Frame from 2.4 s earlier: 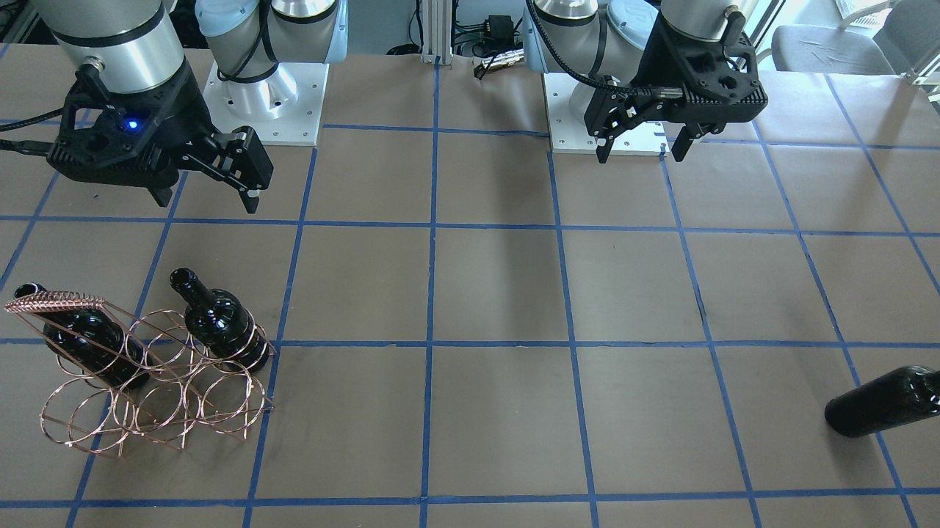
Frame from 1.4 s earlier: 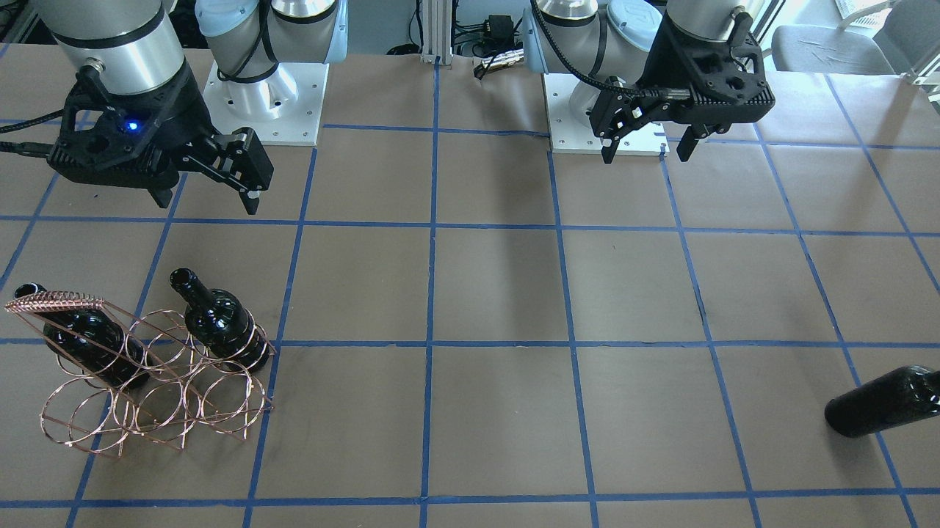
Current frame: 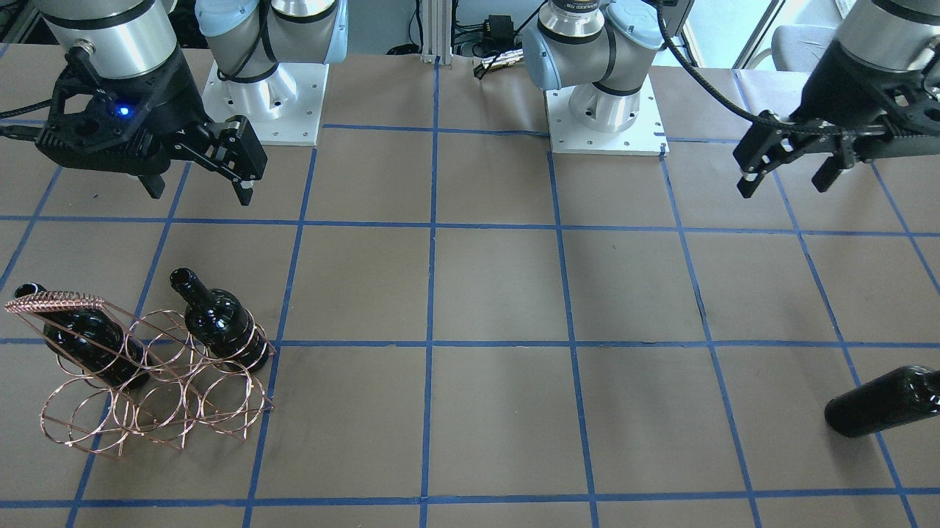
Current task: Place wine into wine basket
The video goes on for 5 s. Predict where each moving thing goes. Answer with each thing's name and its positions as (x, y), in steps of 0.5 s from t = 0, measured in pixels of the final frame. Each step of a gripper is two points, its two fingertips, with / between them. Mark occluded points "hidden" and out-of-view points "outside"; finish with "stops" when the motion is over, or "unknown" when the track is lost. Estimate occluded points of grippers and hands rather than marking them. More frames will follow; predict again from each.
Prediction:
dark wine bottle: (893, 399) (893, 399) (893, 399) (893, 399) (893, 399) (893, 399) (893, 399) (891, 399) (859, 394) (826, 389) (762, 367)
robot's left gripper: (816, 182)/(745, 189) (937, 228)/(862, 228) outside/(921, 286) outside/(928, 322) outside/(932, 347) outside/(927, 362) outside/(925, 364) outside/(928, 364) outside/(933, 362) (912, 364)/(887, 361) (780, 333)/(756, 332)

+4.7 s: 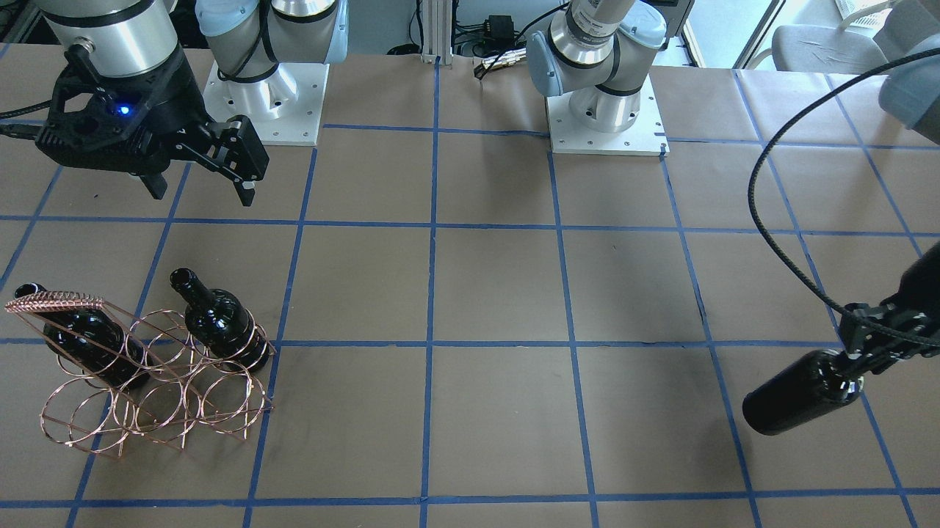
dark wine bottle: (811, 387) (721, 350) (631, 312) (580, 288) (571, 279) (566, 271) (562, 263) stops
robot's left gripper: (858, 355)/(833, 353) (716, 308)/(693, 307) (636, 267)/(614, 265) (612, 245)/(591, 243) (599, 236)/(578, 234) (598, 231)/(578, 229) (596, 226)/(576, 224) (596, 227)/(575, 225) (624, 216)/(565, 211) (703, 192)/(635, 194) (844, 181)/(768, 191)
robot's right gripper: (248, 200)/(165, 193) (248, 201)/(166, 194) (248, 201)/(165, 194) (246, 201)/(164, 194) (247, 201)/(164, 194) (246, 201)/(163, 194) (246, 200)/(163, 194) (251, 204)/(167, 197) (293, 203)/(212, 196) (369, 218)/(292, 208) (493, 219)/(421, 209)

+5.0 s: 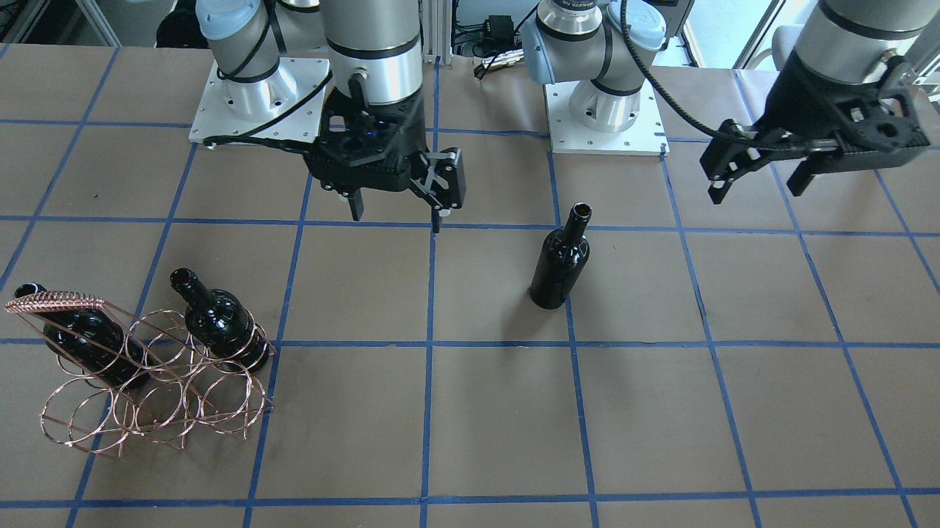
dark wine bottle: (561, 263) (561, 263) (561, 263) (561, 263) (561, 263) (561, 263) (561, 262) (563, 260) (536, 248) (404, 199) (272, 150)
robot's left gripper: (845, 181)/(770, 190) (901, 164)/(825, 172) (901, 161)/(827, 169) (903, 160)/(828, 167) (903, 160)/(828, 167) (903, 160)/(828, 167) (902, 161)/(827, 167) (901, 161)/(827, 168) (902, 161)/(828, 168) (883, 169)/(811, 173) (819, 169)/(748, 177)
robot's right gripper: (494, 219)/(423, 208) (581, 189)/(516, 180) (607, 187)/(544, 178) (607, 202)/(546, 193) (608, 215)/(547, 206) (602, 225)/(544, 216) (591, 230)/(557, 225) (586, 230)/(564, 227) (582, 222)/(560, 219) (463, 161)/(438, 156) (277, 107)/(247, 104)

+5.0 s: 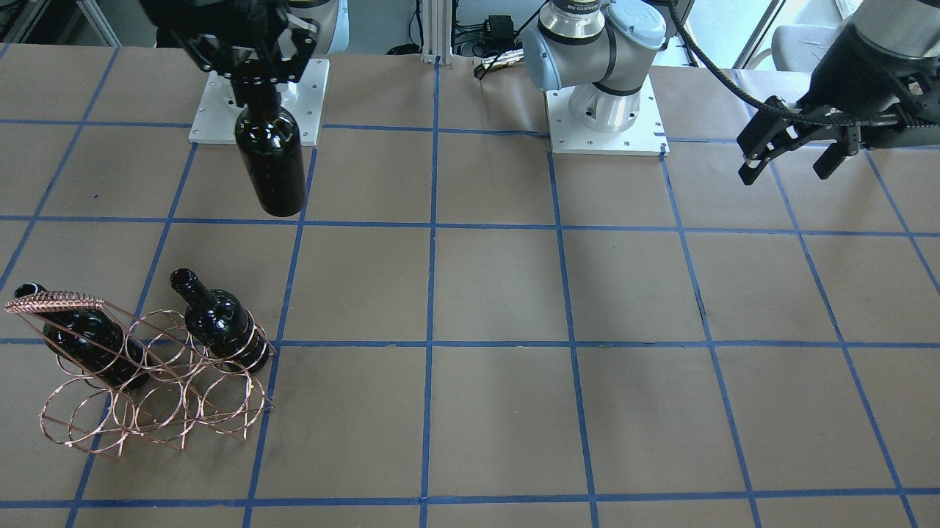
dark wine bottle: (270, 150) (180, 157) (94, 167) (93, 211) (93, 255) (98, 286) (108, 304) (113, 307) (114, 307) (116, 310) (121, 315)
robot's left gripper: (818, 169)/(747, 177) (749, 156)/(680, 165) (726, 146)/(660, 154) (710, 142)/(644, 152) stops
robot's right gripper: (275, 107)/(246, 104) (154, 91)/(121, 91) (64, 118)/(28, 120) (45, 173)/(9, 176) (52, 222)/(17, 226) (74, 261)/(39, 266) (84, 265)/(50, 271) (88, 268)/(55, 274) (89, 269)/(56, 276) (89, 279)/(56, 287) (95, 288)/(62, 295)

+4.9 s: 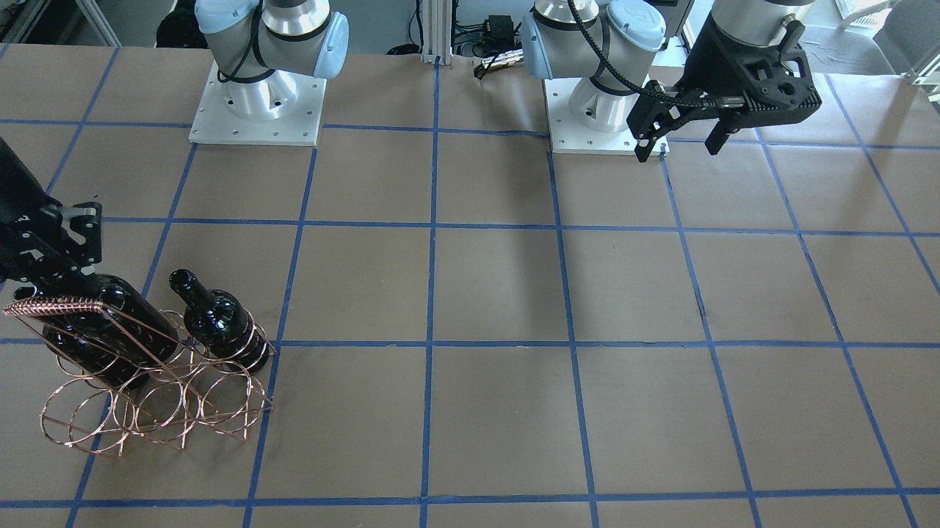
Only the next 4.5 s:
dark wine bottle: (119, 314) (128, 317) (139, 323) (148, 329) stops
robot's right gripper: (90, 287)/(57, 294) (107, 290)/(76, 297) (123, 303)/(94, 310) (133, 312)/(106, 319) (132, 313)/(105, 319) (129, 303)/(54, 315) (197, 233)/(111, 234) (306, 206)/(227, 198) (281, 206)/(202, 197) (277, 202)/(196, 196)

